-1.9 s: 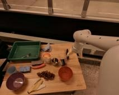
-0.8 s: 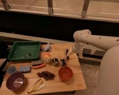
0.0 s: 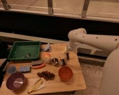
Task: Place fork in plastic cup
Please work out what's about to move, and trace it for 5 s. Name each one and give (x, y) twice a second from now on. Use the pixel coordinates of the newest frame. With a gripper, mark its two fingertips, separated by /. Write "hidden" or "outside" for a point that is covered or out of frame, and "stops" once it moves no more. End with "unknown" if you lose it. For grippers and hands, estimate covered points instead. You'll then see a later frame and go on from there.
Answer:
robot's right gripper: (65, 53)/(78, 53) (55, 48)/(67, 46) (53, 47)/(65, 45) (50, 45)/(62, 43) (43, 42)/(55, 40) (39, 42)/(50, 40) (39, 42)/(49, 40) (35, 44)/(45, 41) (30, 44)/(40, 41) (31, 44)/(40, 42) (29, 46)/(39, 43)

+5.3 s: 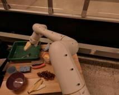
metal fork: (27, 56) (27, 56) (27, 56) (27, 56) (27, 56) (27, 56) (26, 56) (26, 56) (24, 56) (24, 56) (21, 55)
robot's right gripper: (28, 47)/(37, 44) (25, 49)/(34, 46) (24, 50)/(34, 46) (25, 52)/(35, 47) (26, 52)/(35, 48) (25, 53)/(35, 49) (24, 54)/(33, 51) (24, 54)/(32, 51) (27, 54)/(30, 53) (28, 53)/(29, 53) (27, 50)/(27, 50)

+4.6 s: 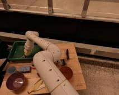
metal fork: (24, 56) (21, 55) (19, 53) (18, 52) (17, 51) (17, 51) (16, 53) (15, 57) (15, 60) (14, 63) (14, 64)
robot's right gripper: (28, 53)/(29, 53) (26, 50)/(27, 49) (26, 46)/(26, 46) (24, 43)/(25, 42) (22, 41)/(23, 41) (22, 42)/(23, 41) (20, 43)/(21, 43) (19, 46)/(20, 46) (18, 50)/(19, 50) (17, 53)/(17, 53) (16, 53)/(17, 53)

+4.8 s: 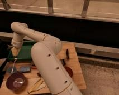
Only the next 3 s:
robot's right gripper: (17, 53)/(17, 53) (16, 53)/(17, 52) (17, 53)/(17, 53) (16, 54)/(16, 54) (15, 55)/(16, 55) (15, 56)/(16, 56) (15, 58)/(16, 57)

